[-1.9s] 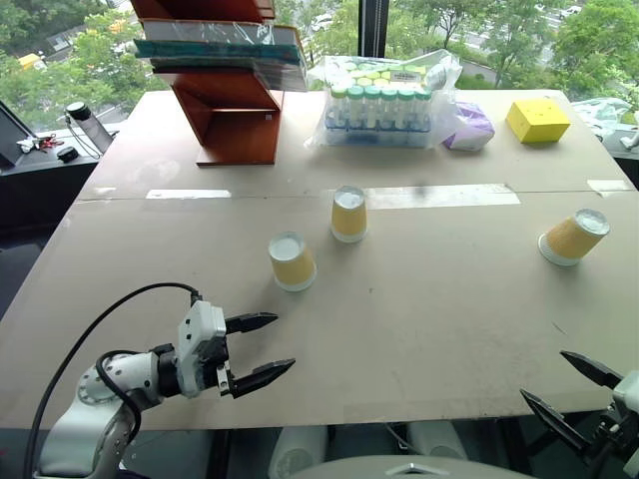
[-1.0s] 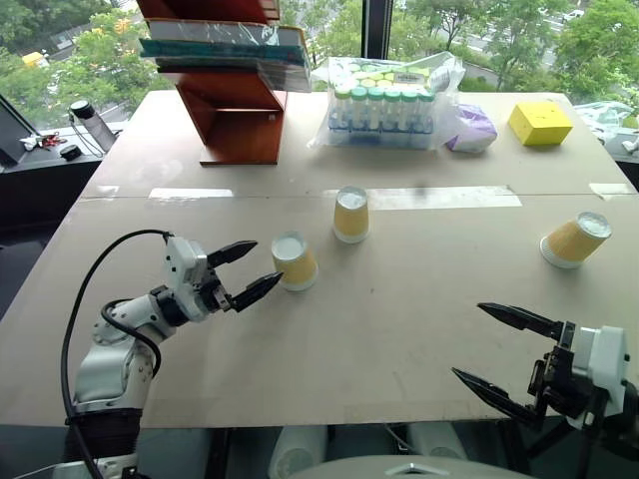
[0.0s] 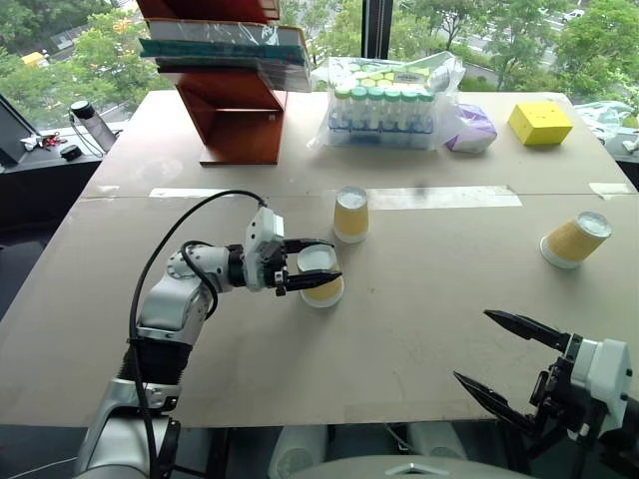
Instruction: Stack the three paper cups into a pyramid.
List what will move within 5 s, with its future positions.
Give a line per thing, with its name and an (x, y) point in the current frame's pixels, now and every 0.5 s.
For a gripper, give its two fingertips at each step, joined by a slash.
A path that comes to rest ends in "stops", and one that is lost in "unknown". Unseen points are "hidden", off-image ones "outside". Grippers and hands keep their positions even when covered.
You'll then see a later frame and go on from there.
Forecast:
yellow paper cup: (321, 276) (331, 277) (342, 279) (350, 279) stops
yellow paper cup: (349, 215) (349, 215) (349, 215) (349, 215) (349, 215) (343, 215) (340, 214) (343, 210) (405, 219) (413, 267) (403, 286)
left gripper: (334, 245)/(342, 273) (330, 239)/(340, 271) (326, 233)/(337, 268) (311, 223)/(327, 257) (271, 229)/(292, 257) (259, 234)/(280, 263) (248, 235)/(269, 268) (243, 239)/(264, 274) (274, 218)/(295, 256) (276, 229)/(287, 271) (288, 225)/(298, 267)
right gripper: (483, 311)/(453, 371) (486, 289)/(452, 342) (489, 266)/(450, 312) (480, 240)/(441, 277) (406, 195)/(380, 226) (363, 181)/(339, 210) (347, 183)/(324, 214) (352, 183)/(328, 209) (416, 189)/(391, 222) (420, 237)/(398, 273) (407, 257)/(386, 293)

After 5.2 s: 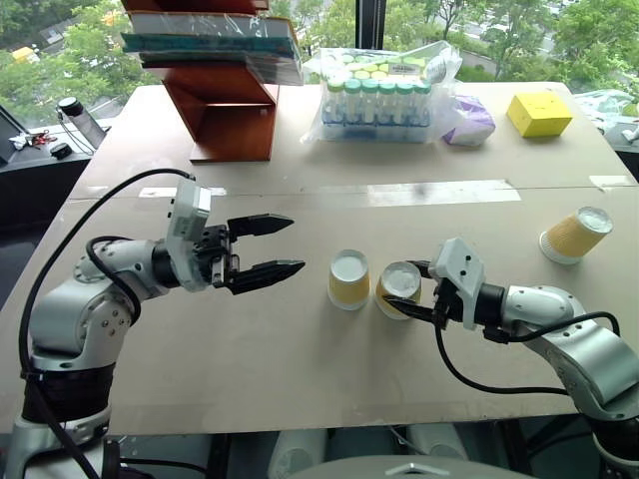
yellow paper cup: (576, 236) (576, 236) (576, 236) (576, 236) hidden (570, 233) (569, 232) (545, 220) (430, 193) (378, 250) (377, 252)
left gripper: (295, 222)/(306, 262) (291, 230)/(298, 274) (286, 235)/(291, 279) (287, 230)/(292, 276) (297, 228)/(299, 275) (307, 221)/(308, 272) (299, 230)/(298, 282) (283, 237)/(285, 287) (263, 240)/(268, 284) (249, 238)/(253, 282) (252, 247)/(260, 286)
right gripper: (401, 261)/(381, 296) (400, 259)/(380, 293) (396, 258)/(375, 292) (419, 243)/(392, 285) (533, 188)/(491, 217) (587, 215)/(562, 224) (581, 214)/(560, 220) (559, 198)/(536, 210) (456, 158)/(421, 190) (389, 213)/(366, 253) (434, 239)/(409, 282)

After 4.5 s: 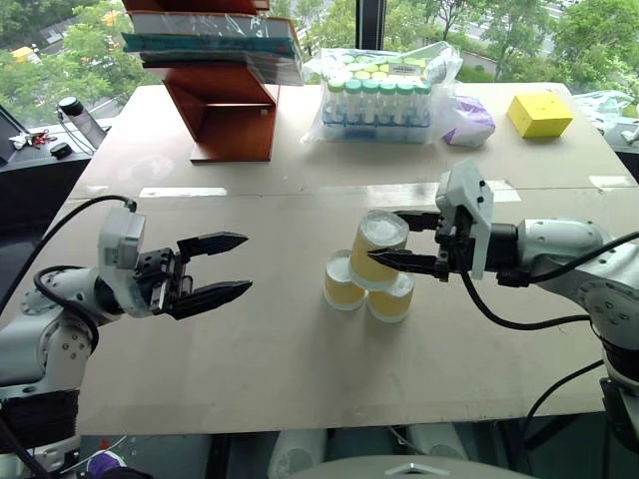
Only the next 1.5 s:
left gripper: (249, 238)/(253, 282) (252, 247)/(260, 286) (255, 255)/(267, 289) (258, 261)/(273, 291)
right gripper: (389, 213)/(366, 253) (434, 239)/(409, 282) (478, 265)/(451, 310) (513, 286)/(485, 333)

